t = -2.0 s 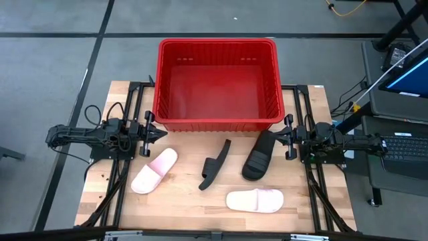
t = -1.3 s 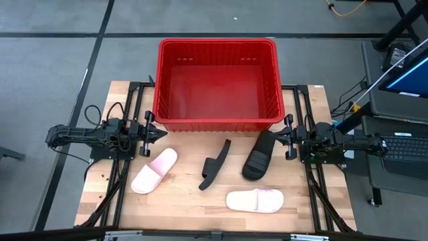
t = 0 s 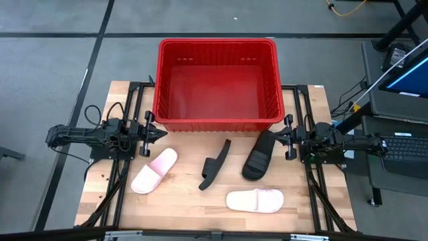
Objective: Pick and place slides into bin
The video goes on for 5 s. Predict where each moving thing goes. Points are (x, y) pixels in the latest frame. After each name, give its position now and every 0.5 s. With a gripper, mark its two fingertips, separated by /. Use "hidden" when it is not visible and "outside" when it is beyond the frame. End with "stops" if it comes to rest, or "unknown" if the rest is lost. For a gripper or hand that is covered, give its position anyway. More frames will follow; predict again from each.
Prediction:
robot's left gripper: (168, 133)/(168, 134) (169, 133)/(168, 133) (168, 134)/(168, 135) (168, 136)/(168, 136) (168, 135)/(168, 135) (174, 139)/(174, 139) (187, 144)/(187, 145) (193, 156)/(193, 156) (194, 165)/(194, 165) (196, 168)/(196, 168) (196, 167)/(196, 169)
robot's right gripper: (269, 135)/(269, 135) (268, 136)/(268, 136) (269, 136)/(269, 136) (270, 139)/(270, 139) (276, 135)/(276, 135) (279, 132)/(279, 132) (275, 132)/(275, 132) (266, 145)/(265, 145) (261, 156)/(261, 155) (260, 161)/(260, 160) (254, 160)/(254, 160)

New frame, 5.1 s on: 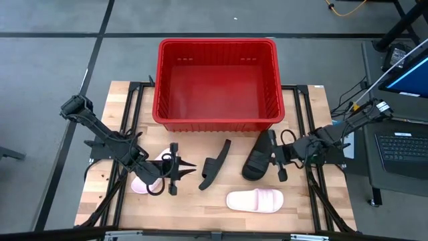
black slide: (215, 165) (215, 165) (215, 165) (215, 165) (215, 165) (215, 165) (215, 165) (216, 166) (218, 166) (224, 167) (225, 169)
robot's left gripper: (196, 166)/(196, 170) (200, 176)/(200, 182) (197, 183)/(197, 189) (197, 191)/(198, 198) (199, 187)/(200, 197) (197, 168)/(199, 177) (200, 168)/(202, 177) (204, 165)/(207, 174) (208, 170)/(210, 176) (214, 169)/(214, 170) (214, 174)/(214, 174)

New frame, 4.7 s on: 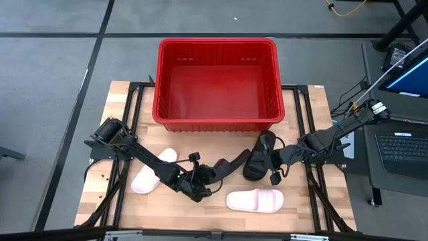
black slide: (226, 167) (225, 170) (222, 161) (218, 132) (205, 92) (193, 72) (185, 65) (180, 63) (182, 67) (181, 81) (180, 88)
robot's left gripper: (214, 170)/(214, 170) (212, 175)/(212, 175) (204, 167)/(204, 167) (205, 141)/(205, 141) (192, 96)/(192, 96) (184, 80)/(184, 80) (179, 72)/(179, 73) (178, 67)/(178, 67) (182, 73)/(182, 73) (181, 82)/(181, 83) (176, 90)/(176, 90)
robot's right gripper: (249, 163)/(249, 163) (249, 163)/(249, 163) (244, 162)/(244, 162) (243, 147)/(243, 147) (239, 116)/(239, 116) (238, 106)/(239, 106) (239, 104)/(239, 104) (243, 93)/(243, 92) stops

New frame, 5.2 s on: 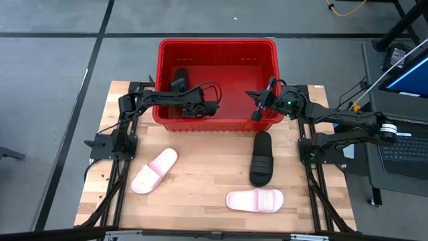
robot's left gripper: (179, 89)/(179, 89) (178, 86)/(178, 86) (178, 83)/(179, 84) (179, 83)/(179, 83) (179, 85)/(179, 85) (180, 89)/(180, 89) (182, 93)/(183, 94) (183, 93)/(185, 97) (183, 94)/(186, 98) (184, 92)/(187, 96) (187, 89)/(189, 93)

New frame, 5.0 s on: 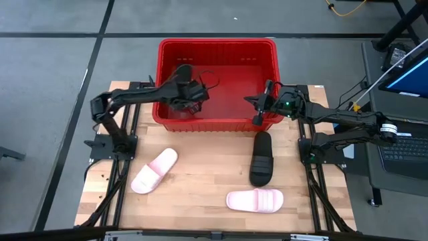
robot's left gripper: (187, 89)/(189, 93) (185, 88)/(185, 88) (193, 111)/(193, 111) (189, 123)/(189, 123) (189, 130)/(189, 130) (191, 129)/(191, 130) stops
robot's right gripper: (244, 97)/(244, 97) (244, 92)/(244, 92) (248, 114)/(248, 114) (259, 140)/(259, 140) (270, 167)/(270, 167) (278, 174)/(279, 174) (277, 178)/(277, 178) (270, 178)/(270, 177) (268, 177)/(271, 170) (267, 184)/(269, 176) (262, 194)/(264, 186)

